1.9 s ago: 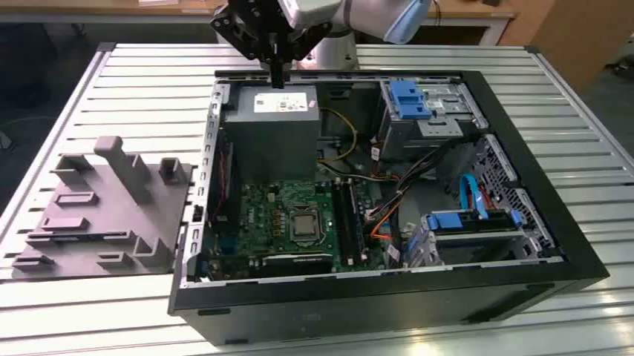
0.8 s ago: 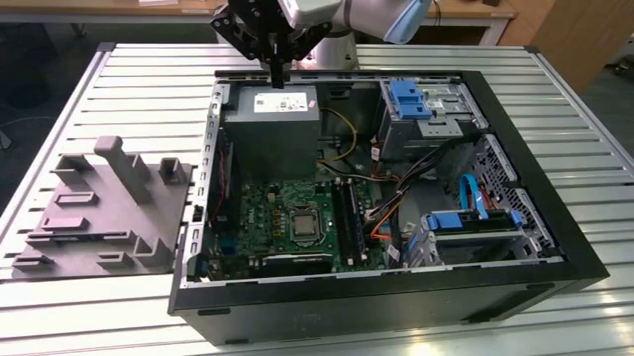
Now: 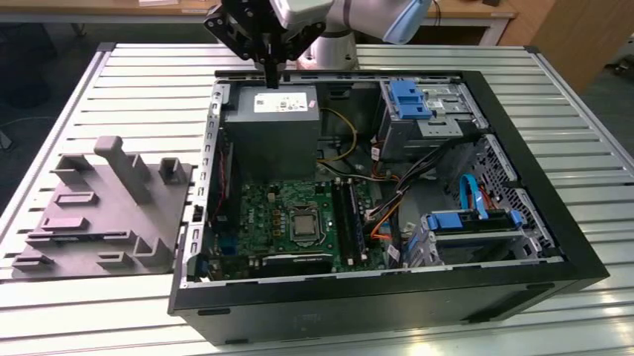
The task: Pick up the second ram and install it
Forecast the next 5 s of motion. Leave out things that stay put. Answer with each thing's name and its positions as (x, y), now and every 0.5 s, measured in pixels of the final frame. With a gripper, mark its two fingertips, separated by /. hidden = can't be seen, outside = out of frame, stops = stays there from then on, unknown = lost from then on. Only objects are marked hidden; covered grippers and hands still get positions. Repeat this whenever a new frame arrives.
gripper: (274, 90)/(274, 90) (268, 90)/(267, 90) (261, 91)/(261, 91) (255, 91)/(255, 91) (248, 91)/(247, 91) (238, 92)/(238, 92) (230, 92)/(230, 92) (223, 93)/(223, 93) (215, 93)/(215, 93) (205, 94)/(205, 94) (192, 95)/(192, 95)

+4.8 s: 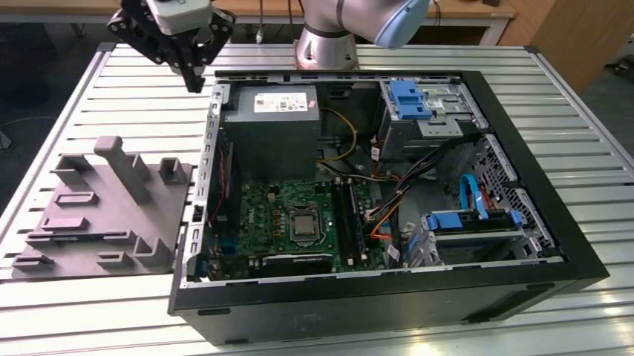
gripper: (198, 95)/(197, 95) (184, 95)/(184, 95) (174, 96)/(174, 96) (161, 97)/(161, 97) (149, 98)/(149, 98) (137, 99)/(137, 99) (126, 100)/(126, 100) (114, 101)/(114, 101) (101, 102)/(101, 102) (87, 104)/(87, 104) (74, 105)/(74, 105)

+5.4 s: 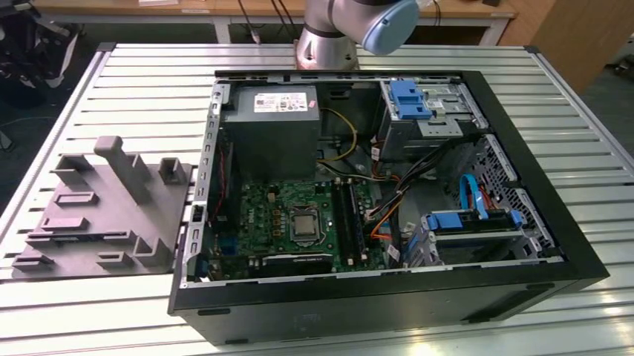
gripper: (66, 106)/(66, 106) (64, 112)/(64, 112) (63, 118)/(63, 118) (60, 126)/(60, 126) (59, 136)/(58, 136) (57, 146)/(57, 146) (56, 157)/(56, 157) (55, 167)/(55, 167) (54, 177)/(54, 177) (54, 186)/(53, 186) (54, 195)/(54, 195)

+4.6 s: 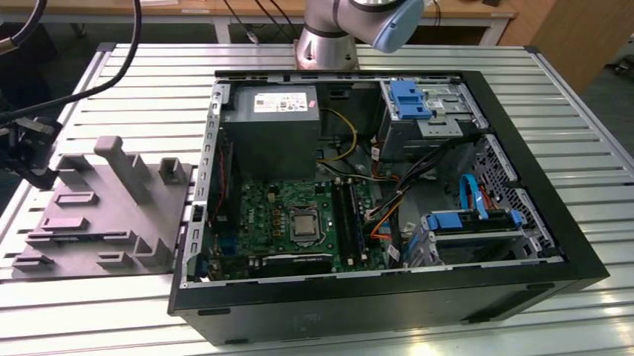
gripper: (54, 188)/(54, 188) (55, 197)/(54, 197) (57, 204)/(57, 204) (58, 205)/(58, 205) stops

